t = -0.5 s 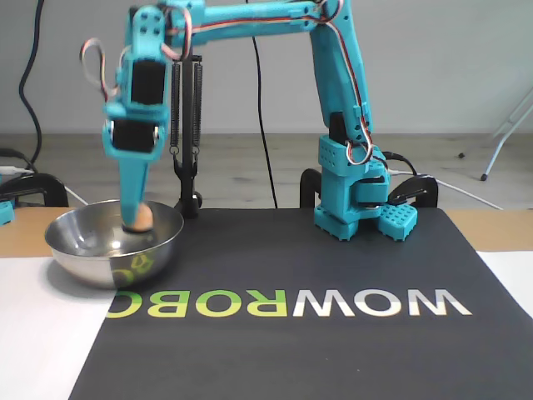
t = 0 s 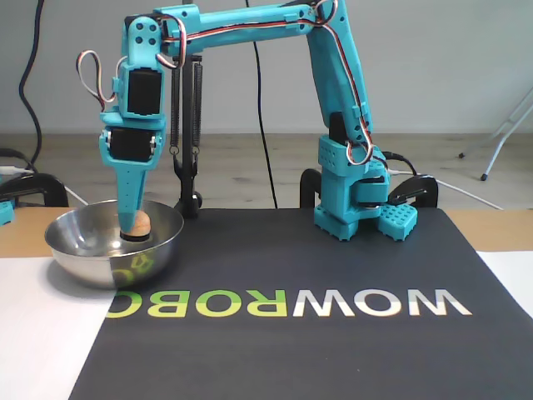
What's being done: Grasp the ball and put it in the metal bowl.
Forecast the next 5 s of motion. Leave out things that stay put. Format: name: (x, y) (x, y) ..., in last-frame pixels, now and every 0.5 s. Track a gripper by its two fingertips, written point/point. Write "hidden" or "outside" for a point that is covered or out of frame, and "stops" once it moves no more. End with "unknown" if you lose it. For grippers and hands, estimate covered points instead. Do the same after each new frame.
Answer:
orange ball with black stripe: (135, 226) (135, 227) (136, 227) (113, 255) stops
gripper: (131, 222)/(123, 239) (131, 222)/(123, 239) (131, 221)/(122, 242) (131, 221)/(121, 243) (131, 221)/(129, 224) (143, 221)/(143, 222) (241, 196)/(240, 196) (346, 209)/(346, 209) (391, 225)/(391, 225) (423, 224)/(423, 223) (424, 237)/(424, 236)

